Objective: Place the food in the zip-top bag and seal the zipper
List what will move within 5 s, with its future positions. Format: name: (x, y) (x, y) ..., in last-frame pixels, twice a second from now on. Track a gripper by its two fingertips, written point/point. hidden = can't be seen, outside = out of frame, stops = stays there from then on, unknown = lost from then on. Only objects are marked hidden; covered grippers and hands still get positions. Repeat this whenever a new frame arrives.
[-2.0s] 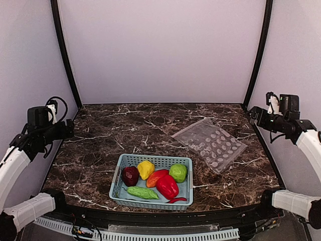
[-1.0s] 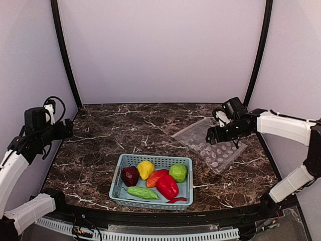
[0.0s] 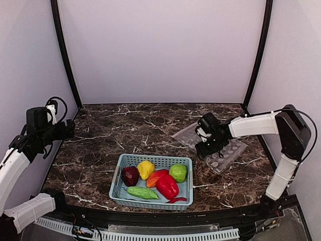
clear zip-top bag: (210, 144) (212, 143) (208, 136) (193, 137) (181, 151) (176, 156) (172, 151) (168, 146) (164, 151) (168, 142) (166, 141)
robot's left gripper: (55, 126)/(74, 124) (57, 127)/(76, 125) (88, 131)/(103, 126) (138, 120)/(147, 110) (145, 121)/(154, 108) (137, 124)/(140, 121) (147, 109)/(148, 109) (141, 106)/(141, 106) (134, 110)/(134, 110) (134, 105)/(134, 106) (128, 73)/(138, 80)
robot's right gripper: (198, 155)/(210, 150) (203, 151)/(204, 151) (200, 134)/(200, 134) (190, 134)/(190, 134) (169, 155)/(169, 155) (163, 156)/(163, 156) (172, 135)/(187, 126) (196, 107)/(208, 107) (199, 113)/(200, 114) (202, 110)/(202, 110) (199, 79)/(199, 79)

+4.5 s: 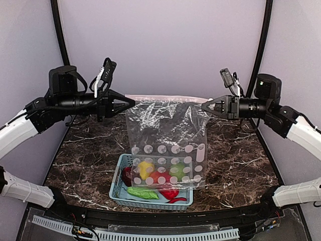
clear zip-top bag: (168, 141) (166, 141) (164, 141) (162, 145) (160, 148) (156, 150) stops
robot's left gripper: (134, 102)/(134, 103) (126, 73)/(139, 82) (116, 121)/(131, 123) (153, 131)/(160, 142) (161, 148)/(163, 154) (163, 153)/(163, 154) (162, 150)/(162, 151) (162, 151)/(162, 151) (161, 151)/(162, 152) (161, 147)/(163, 155) (175, 139)/(176, 144)
robot's right gripper: (202, 107)/(202, 107) (197, 82)/(198, 82) (177, 144)/(177, 143) (170, 155)/(170, 154) (169, 157)/(170, 156) (172, 154)/(173, 152) (182, 152)/(186, 146) (177, 153)/(180, 149) (177, 151)/(179, 148) (177, 149)/(177, 149) (176, 151)/(176, 151)

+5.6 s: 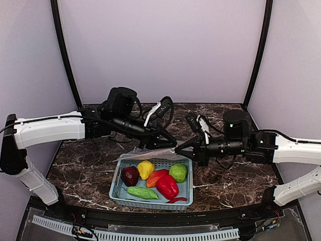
clear zip-top bag: (154, 152) (155, 151) (156, 151) (160, 149) (168, 146) (175, 142) (178, 139) (180, 137) (182, 136) (180, 137) (179, 138)
robot's left gripper: (176, 142)/(176, 145) (176, 143)/(176, 145) (176, 143)/(176, 144) (175, 142)/(175, 143) (170, 144)/(171, 146) (161, 143)/(162, 144) (156, 144)/(156, 145) (152, 145)/(153, 146) (150, 145)/(151, 146) (156, 140)/(158, 142) (160, 142)/(162, 143)
robot's right gripper: (176, 150)/(176, 150) (176, 150)/(176, 150) (177, 148)/(177, 148) (181, 144)/(181, 144) (187, 139)/(187, 139) (196, 124)/(196, 124) (200, 118)/(200, 118) (202, 115)/(202, 115) (198, 113)/(201, 112) (201, 118)/(212, 124) (204, 130)/(217, 140)

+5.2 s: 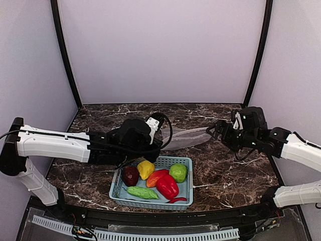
clear zip-top bag: (178, 139) (178, 139) (178, 139) (180, 139) (184, 138) (184, 138) (182, 136) (167, 129) (153, 127) (145, 125) (139, 126)
robot's left gripper: (160, 142)/(162, 143) (161, 143)/(163, 144) (162, 143)/(164, 144) (166, 147)/(168, 149) (175, 130)/(189, 136) (177, 139)/(186, 142) (178, 137)/(179, 138) (153, 109)/(154, 110) (139, 111)/(140, 111) (137, 116)/(138, 117) (131, 126)/(131, 127)
robot's right gripper: (207, 130)/(221, 140) (204, 133)/(216, 141) (197, 133)/(206, 140) (199, 136)/(200, 136) (196, 133)/(196, 133) (194, 133)/(194, 133) (194, 135)/(194, 135) (189, 130)/(189, 130) (175, 131)/(175, 131) (174, 124)/(188, 127) (169, 163)/(183, 158)

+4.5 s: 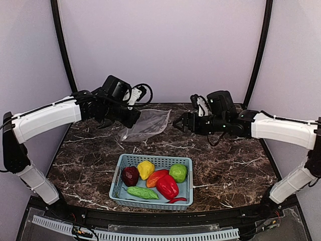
clear zip-top bag: (145, 125) (140, 126) (137, 125) (137, 124) (137, 124) (138, 124) (140, 125) (142, 128) (144, 132) (142, 135) (140, 135)
red bell pepper: (167, 187) (167, 187) (167, 187) (168, 187) (168, 186) (167, 174) (164, 143) (156, 118) (149, 113) (150, 119) (152, 125)
robot's left gripper: (138, 116)/(138, 117) (131, 126)/(132, 127) (130, 123)/(130, 123) (130, 123)/(130, 123) (130, 123)/(130, 123) (130, 122)/(130, 123) (133, 124)/(133, 124) (137, 127)/(137, 127) (142, 130)/(142, 130) stops
robot's right gripper: (173, 125)/(187, 128) (170, 159)/(184, 155) (159, 186)/(176, 177) (161, 187)/(177, 179) (161, 186)/(175, 180) (162, 184)/(176, 179) (161, 146)/(175, 143) (152, 113)/(165, 110) (143, 113)/(156, 109) (146, 120)/(158, 115) (148, 125)/(161, 120)

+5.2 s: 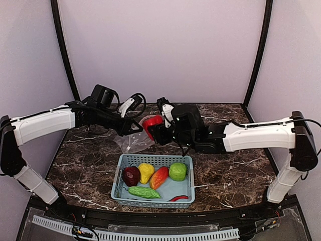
red bell pepper: (153, 128) (153, 129) (147, 135) (146, 135) stops
round green fruit: (178, 171) (178, 171) (178, 171) (178, 171) (178, 171) (178, 171) (178, 172) (179, 174) (181, 176) (181, 174) (181, 162)
robot's left gripper: (142, 129)/(143, 130) (142, 129)/(143, 130) (142, 129)/(142, 129) (138, 125)/(138, 125) (135, 123)/(136, 123) stops
robot's right gripper: (149, 128)/(162, 124) (147, 130)/(161, 124) (145, 131)/(163, 125) (149, 124)/(169, 117) (167, 151)/(186, 144) (169, 168)/(185, 161) (170, 172)/(185, 165) (166, 176)/(183, 167) (168, 177)/(183, 168) (170, 175)/(183, 168) (170, 159)/(184, 153)

